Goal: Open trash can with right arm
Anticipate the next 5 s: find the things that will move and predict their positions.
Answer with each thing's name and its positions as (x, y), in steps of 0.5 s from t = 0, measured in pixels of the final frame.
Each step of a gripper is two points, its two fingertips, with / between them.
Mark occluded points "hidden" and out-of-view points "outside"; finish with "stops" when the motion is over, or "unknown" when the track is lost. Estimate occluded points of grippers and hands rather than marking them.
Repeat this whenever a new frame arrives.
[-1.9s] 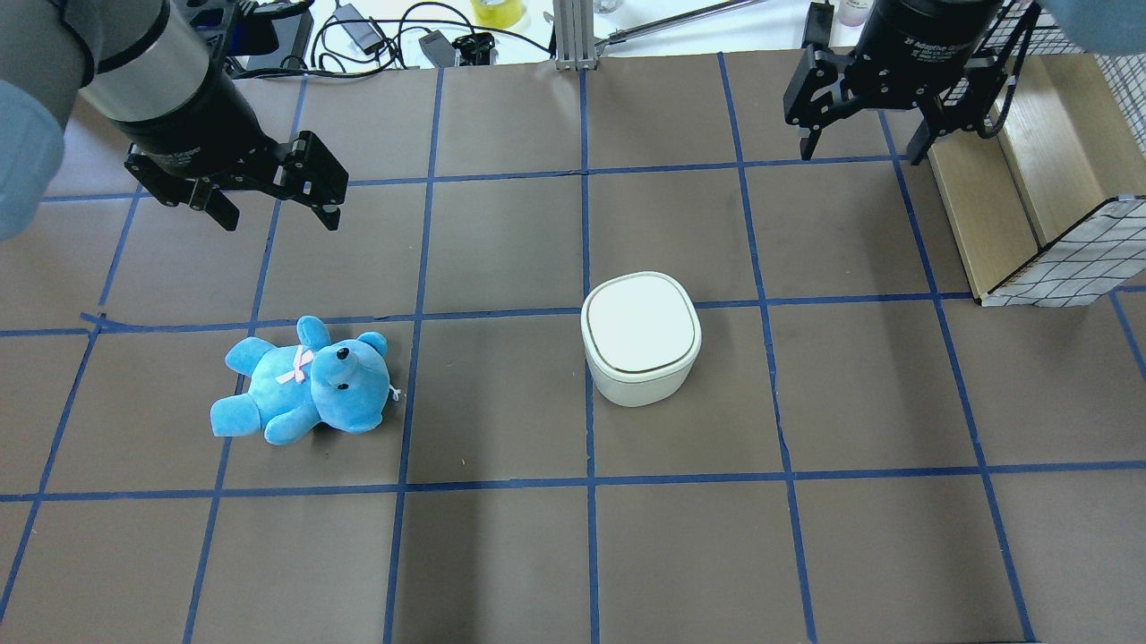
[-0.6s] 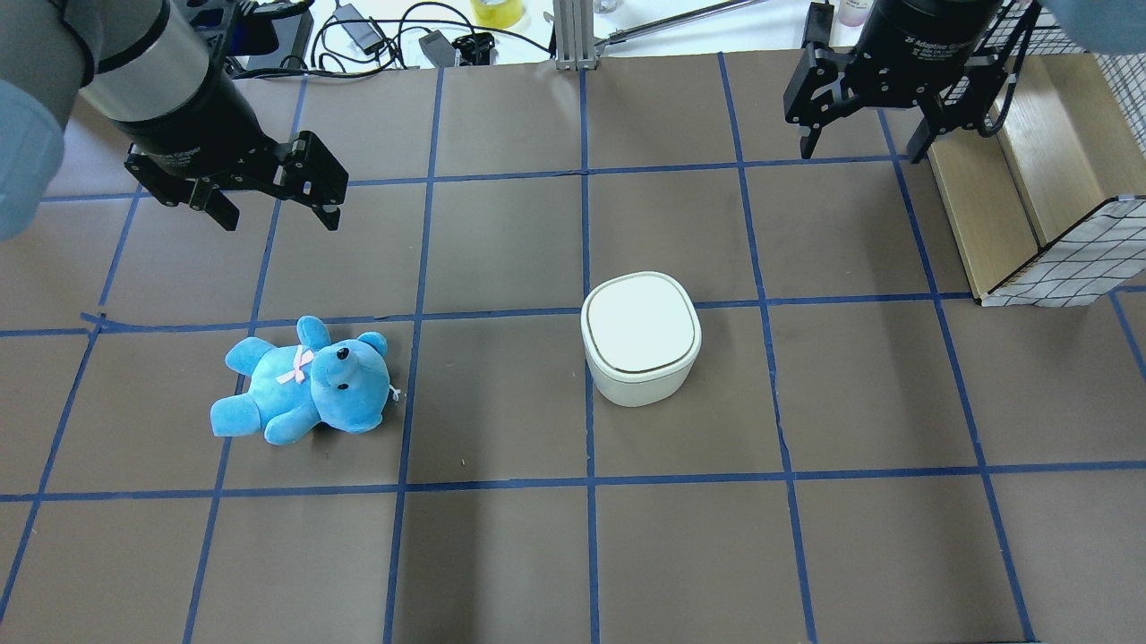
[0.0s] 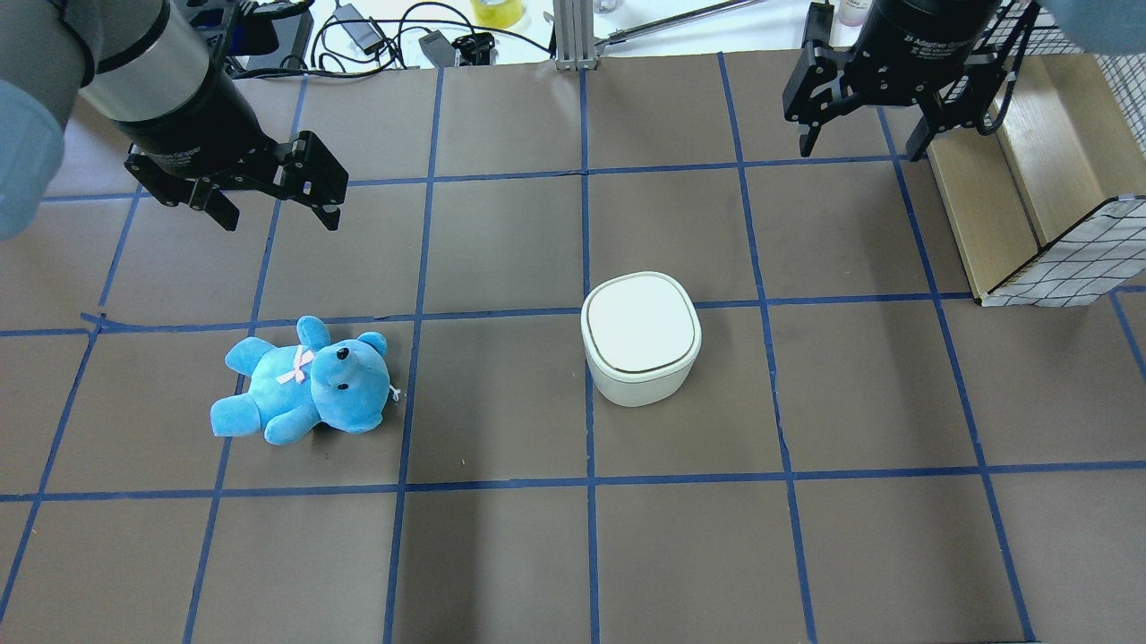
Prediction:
robot's right gripper: (808, 150)/(907, 154) (796, 151)/(887, 157) (733, 178)/(755, 182) (667, 248)/(667, 248) (664, 313)/(664, 313) (656, 330)/(656, 330) (635, 322)/(635, 323) (655, 318)/(656, 318) (661, 339)/(661, 339) (659, 317)/(659, 317) (661, 284)/(662, 284)

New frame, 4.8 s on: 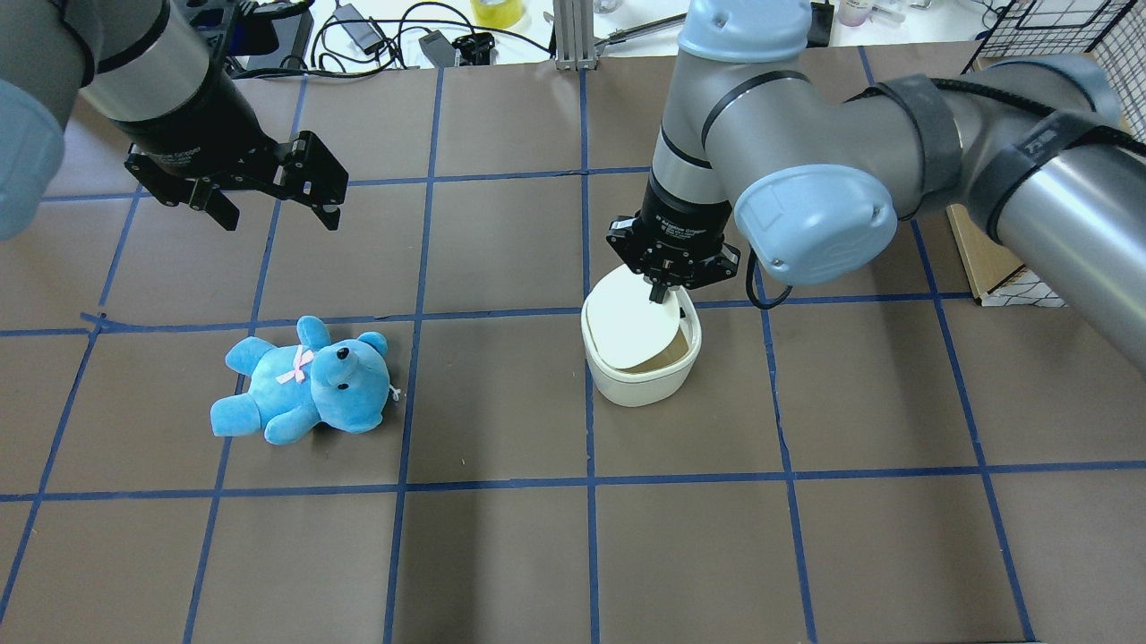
robot's right gripper: (659, 296)/(660, 296) (672, 252)/(673, 252) (736, 210)/(736, 210) (788, 189)/(813, 186) (808, 173)/(891, 161) (815, 158)/(909, 154) (813, 151)/(909, 158) (794, 154)/(891, 164) (789, 158)/(885, 163) (787, 166)/(882, 171) (784, 177)/(878, 182)

